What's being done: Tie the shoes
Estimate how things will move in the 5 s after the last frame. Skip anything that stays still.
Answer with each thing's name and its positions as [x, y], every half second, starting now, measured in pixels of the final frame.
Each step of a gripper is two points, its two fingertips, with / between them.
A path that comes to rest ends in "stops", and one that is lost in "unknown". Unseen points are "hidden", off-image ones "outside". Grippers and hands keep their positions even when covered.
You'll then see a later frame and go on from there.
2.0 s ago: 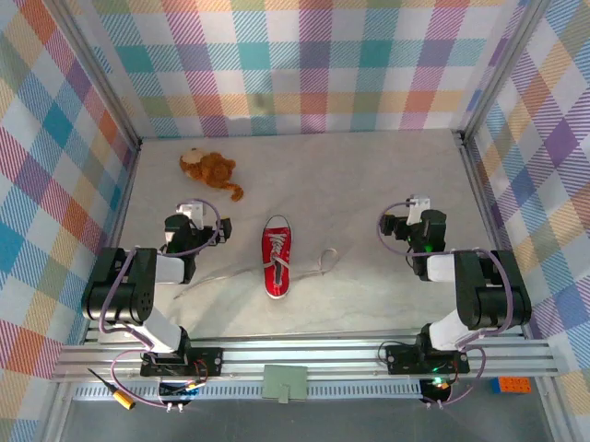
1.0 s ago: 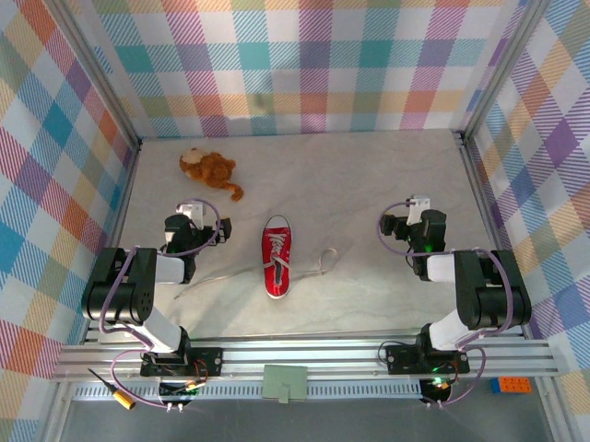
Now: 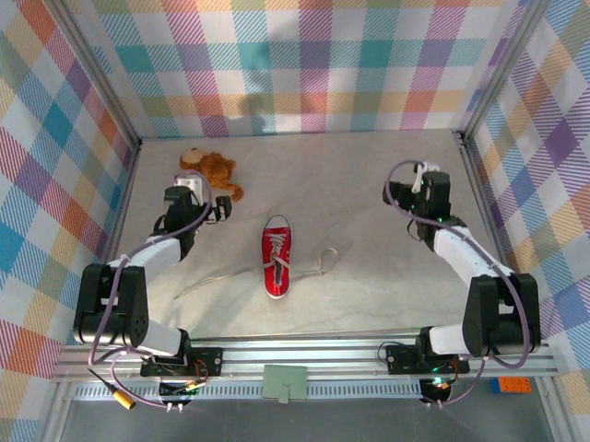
robot's left gripper: [195, 201]/[225, 199] [245, 241]/[260, 240] [268, 260]/[283, 259] [203, 261]/[226, 253] [194, 285]/[215, 271] [201, 294]/[217, 280] [219, 246]/[219, 246] [301, 219]/[302, 219] [268, 203]/[289, 202] [196, 251]/[217, 240] [200, 260]/[219, 253]
robot's right gripper: [390, 186]/[422, 190] [323, 233]/[335, 232] [297, 239]/[304, 238] [314, 243]/[332, 241] [327, 255]/[346, 251] [340, 252]/[340, 252] [342, 226]/[342, 226] [348, 242]/[348, 242] [326, 221]/[326, 221] [243, 232]/[243, 231] [252, 236]/[261, 226]

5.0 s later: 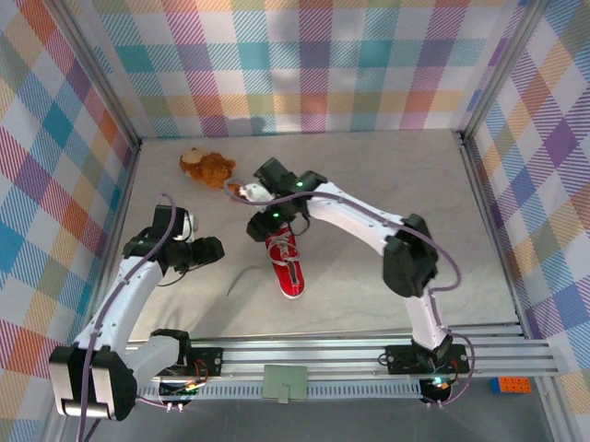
robot's left gripper: [200, 260]/[220, 253] [219, 279]/[235, 276] [230, 280]/[230, 280] [251, 245]/[251, 245] [257, 242]/[257, 242] [257, 243]/[257, 243] [255, 232]/[264, 228] [270, 223]/[277, 233] [282, 235]/[286, 248] [286, 240]/[288, 248] [281, 243]/[281, 243]
robot's right gripper: [253, 236]/[262, 226] [287, 260]/[295, 252] [280, 254]/[289, 248] [264, 254]/[275, 247] [260, 256]/[271, 250] [261, 252]/[261, 252] [278, 242]/[278, 242] [289, 244]/[289, 244] [290, 247]/[290, 247] [290, 244]/[290, 244] [288, 246]/[292, 241]

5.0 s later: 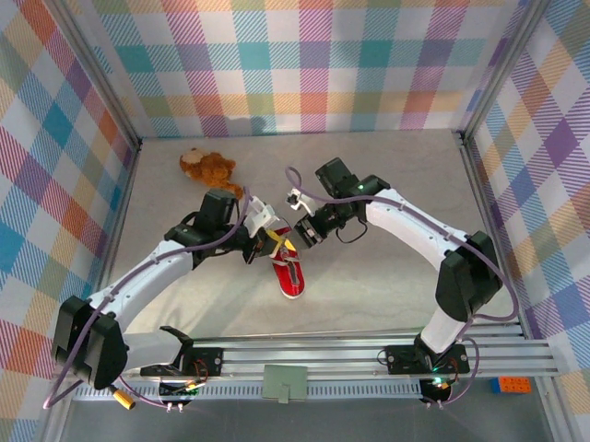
robot's left gripper: [281, 243]/[281, 243] [259, 265]/[259, 265] [259, 278]/[259, 278] [268, 274]/[268, 274] [270, 269]/[270, 269] [277, 261]/[277, 261] [281, 257]/[281, 257] [282, 255]/[283, 255] [260, 242]/[272, 252] [277, 241]/[290, 253] [287, 242]/[287, 242]
robot's right gripper: [287, 246]/[292, 241] [294, 246]/[299, 244] [297, 243]/[302, 241] [299, 242]/[304, 241] [299, 244]/[304, 242] [293, 244]/[299, 243] [283, 243]/[291, 244] [285, 243]/[285, 243] [304, 220]/[304, 220] [292, 221]/[292, 221] [285, 219]/[298, 217]

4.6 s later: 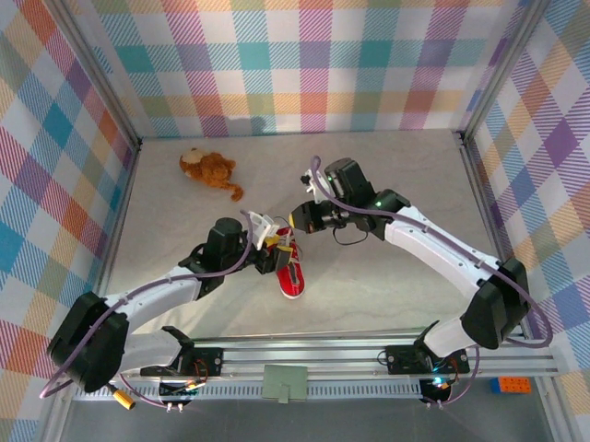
robot's left gripper: [280, 239]/[292, 251] [287, 242]/[287, 242] [282, 247]/[282, 247] [281, 250]/[281, 250] [278, 252]/[278, 253] [259, 258]/[259, 258] [210, 252]/[210, 252] [189, 276]/[189, 276] [187, 273]/[187, 273] [182, 267]/[182, 267] [181, 270]/[181, 270]
robot's right gripper: [291, 221]/[291, 221] [290, 214]/[305, 214] [295, 227]/[311, 234] [291, 228]/[305, 238] [294, 228]/[294, 228] [316, 209]/[316, 209] [330, 209]/[330, 209] [353, 207]/[353, 207] [371, 203]/[371, 203] [368, 201]/[368, 201] [362, 206]/[362, 206]

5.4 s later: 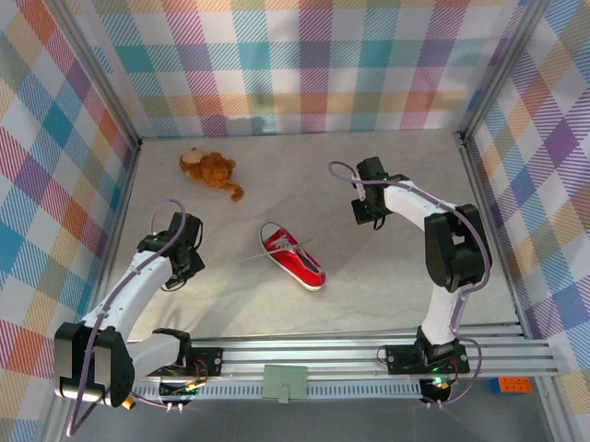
robot's left gripper: [182, 272]/[182, 272] [182, 281]/[198, 273] [242, 260]/[253, 258] [278, 238]/[287, 238] [252, 247]/[267, 256] [240, 268]/[252, 279] [250, 267]/[250, 267] [266, 242]/[266, 242] [272, 237]/[272, 237] [266, 239]/[271, 242] [270, 235]/[278, 242]
robot's right gripper: [367, 214]/[367, 214] [356, 223]/[368, 222] [335, 253]/[341, 252] [329, 269]/[332, 269] [334, 256]/[339, 255] [336, 255]/[343, 253] [326, 251]/[338, 247] [293, 253]/[302, 243] [277, 250]/[284, 239] [282, 231]/[282, 231] [287, 229]/[287, 229]

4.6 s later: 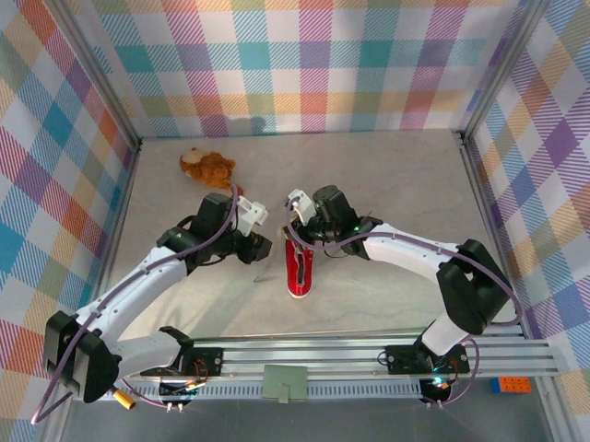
robot's left gripper: [263, 240]/[271, 245] [272, 233]/[280, 240] [282, 236]/[289, 243] [288, 242]/[288, 242] [287, 236]/[287, 236] [286, 238]/[286, 238] [285, 240]/[285, 240] [282, 243]/[282, 243] [282, 248]/[282, 248] [286, 246]/[286, 246] [288, 243]/[288, 243]
robot's right gripper: [284, 228]/[284, 228] [287, 230]/[287, 230] [287, 234]/[287, 234] [289, 239]/[295, 232] [327, 235]/[343, 231] [334, 245]/[351, 247] [349, 244]/[349, 244] [293, 196]/[293, 196] [271, 219]/[283, 217] [297, 241]/[309, 233] [286, 250]/[296, 237]

